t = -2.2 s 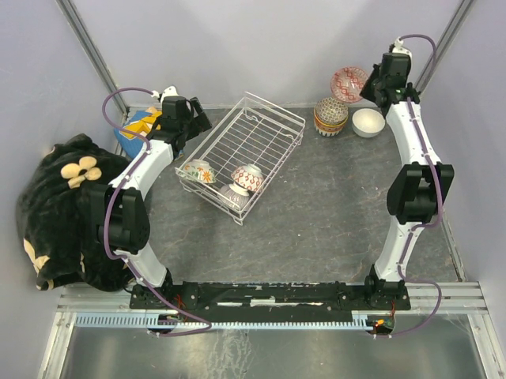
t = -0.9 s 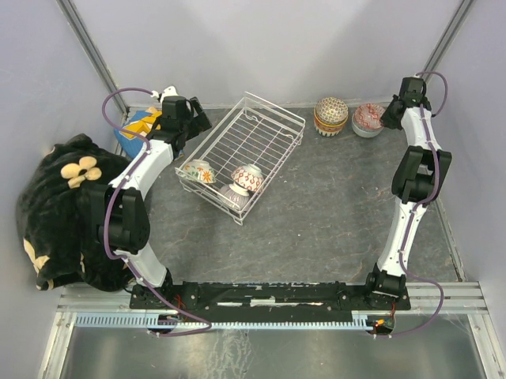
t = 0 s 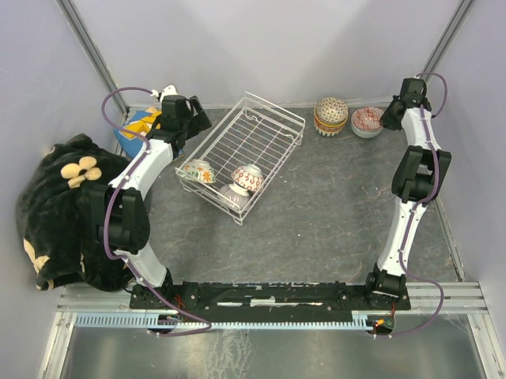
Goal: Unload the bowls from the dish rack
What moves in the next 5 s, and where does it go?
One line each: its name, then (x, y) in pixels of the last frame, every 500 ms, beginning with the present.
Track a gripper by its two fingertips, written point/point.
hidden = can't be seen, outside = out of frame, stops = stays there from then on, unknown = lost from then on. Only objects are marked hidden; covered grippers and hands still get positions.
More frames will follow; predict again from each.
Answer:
robot's left gripper: (185, 131)/(207, 120) (185, 131)/(207, 120) (199, 124)/(221, 114) (217, 134)/(238, 124) (230, 150)/(250, 140) (234, 154)/(254, 145) (237, 157)/(257, 148) (239, 160)/(259, 151) (243, 159)/(261, 150) (247, 156)/(265, 146) (251, 154)/(267, 143)
robot's right gripper: (381, 124)/(383, 126) (378, 122)/(386, 127) (355, 99)/(368, 102) (273, 141)/(285, 134) (257, 178)/(267, 167) (253, 189)/(263, 175) (251, 191)/(261, 177) (249, 191)/(259, 176) (248, 188)/(259, 174) (252, 183)/(262, 171) (253, 181)/(263, 169)

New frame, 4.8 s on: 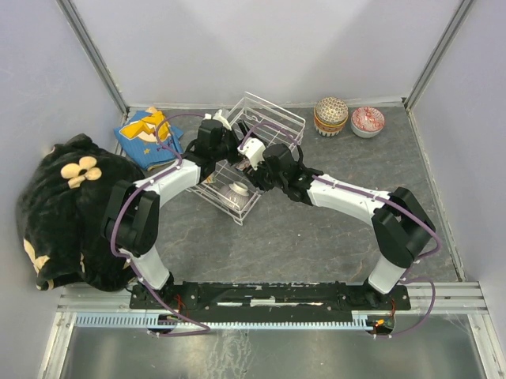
robot's right gripper: (253, 181)/(263, 169) (253, 178)/(263, 167) (254, 176)/(265, 165) (254, 176)/(265, 165) (251, 177)/(260, 167) (252, 175)/(260, 164) (252, 170)/(261, 160) (253, 167)/(259, 160) (255, 164)/(257, 161) stops

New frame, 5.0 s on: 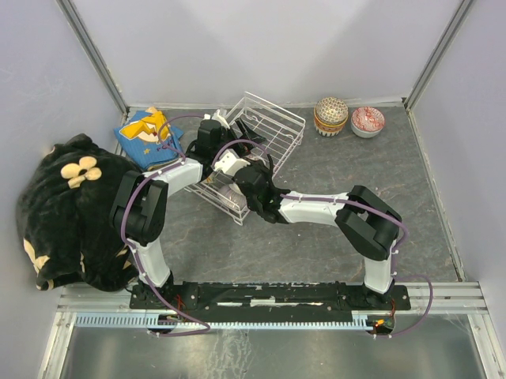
red lattice bowl with blue interior: (249, 167) (250, 167) (250, 167) (250, 167) (250, 167) (252, 165) (255, 160) (266, 145) (306, 130) (345, 115) (373, 105)
robot's left gripper: (252, 151)/(267, 141) (251, 151)/(265, 140) (251, 150)/(265, 139) (252, 151)/(265, 139) (254, 143)/(267, 131) (256, 137)/(269, 124) (231, 131)/(243, 116) (212, 121)/(225, 104) (210, 125)/(224, 108) stops
robot's right gripper: (256, 163)/(258, 161) (256, 162)/(258, 160) (257, 160)/(258, 159) (258, 160)/(259, 159) (258, 159)/(259, 159) (258, 157)/(259, 157) (264, 153)/(265, 152) (275, 132)/(275, 132) (323, 88)/(324, 88) (383, 101)/(383, 101) (386, 112)/(386, 113)

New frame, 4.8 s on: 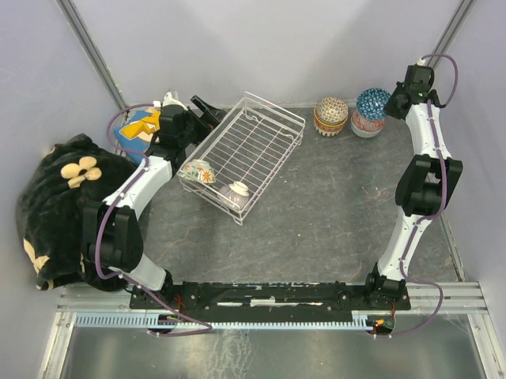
red lattice bowl with blue interior: (373, 104) (372, 107) (370, 115) stops
robot's left gripper: (209, 128)/(224, 112) (210, 128)/(225, 113) (211, 128)/(226, 113) (211, 130)/(227, 114) (212, 130)/(227, 114) (212, 130)/(228, 114) (212, 130)/(228, 114) (207, 126)/(223, 110) (188, 132)/(206, 116) (179, 143)/(196, 127) (190, 154)/(206, 139)
robot's right gripper: (386, 111)/(387, 112) (386, 114)/(386, 115) (384, 122)/(384, 122) (383, 122)/(385, 123) (381, 119)/(387, 122) (382, 121)/(387, 124) (386, 120)/(387, 121) (380, 108)/(387, 111) (310, 128)/(323, 130) (305, 147)/(319, 148) (293, 157)/(307, 157)

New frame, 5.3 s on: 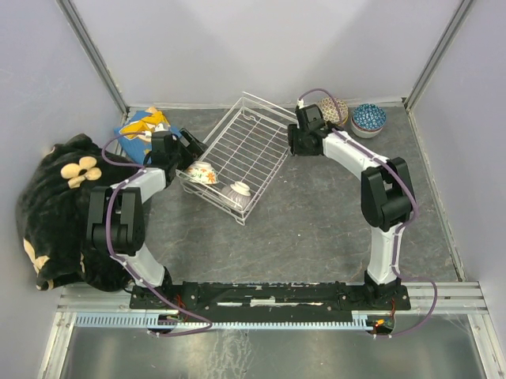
orange flower bowl: (201, 174) (208, 183) stops
pale striped bowl: (236, 196) (247, 196) (253, 197) stops
robot's left gripper: (192, 161)/(207, 147) (197, 170)/(213, 156) (199, 175)/(215, 160) (194, 171)/(212, 157) (188, 161)/(206, 147) (188, 164)/(207, 151) (188, 165)/(207, 152) (188, 166)/(207, 153) (189, 169)/(208, 156) (192, 171)/(210, 158) (193, 172)/(212, 160)
robot's right gripper: (289, 154)/(303, 153) (288, 149)/(302, 148) (289, 143)/(303, 142) (294, 144)/(309, 142) (290, 141)/(305, 137) (248, 171)/(254, 158) (237, 189)/(239, 173) (230, 194)/(232, 176) (228, 195)/(229, 177) (223, 198)/(223, 180) (219, 193)/(220, 174)

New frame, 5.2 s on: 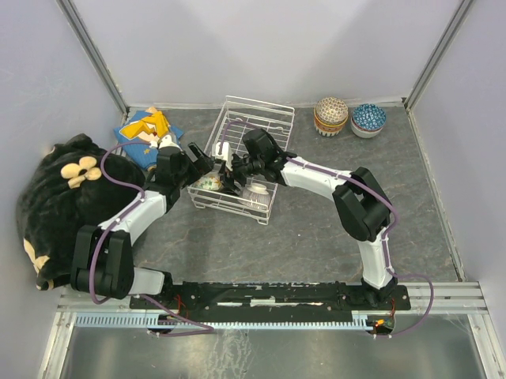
robot's left gripper: (194, 173)/(213, 161) (195, 175)/(214, 163) (196, 174)/(215, 162) (197, 171)/(216, 159) (198, 168)/(216, 156) (199, 165)/(217, 153) stops
robot's right gripper: (218, 192)/(219, 174) (217, 188)/(219, 170) (217, 184)/(220, 167) (219, 184)/(223, 168) (221, 180)/(226, 164) (222, 176)/(227, 161) (226, 178)/(233, 163) (220, 176)/(227, 164) (220, 173)/(225, 164) stops

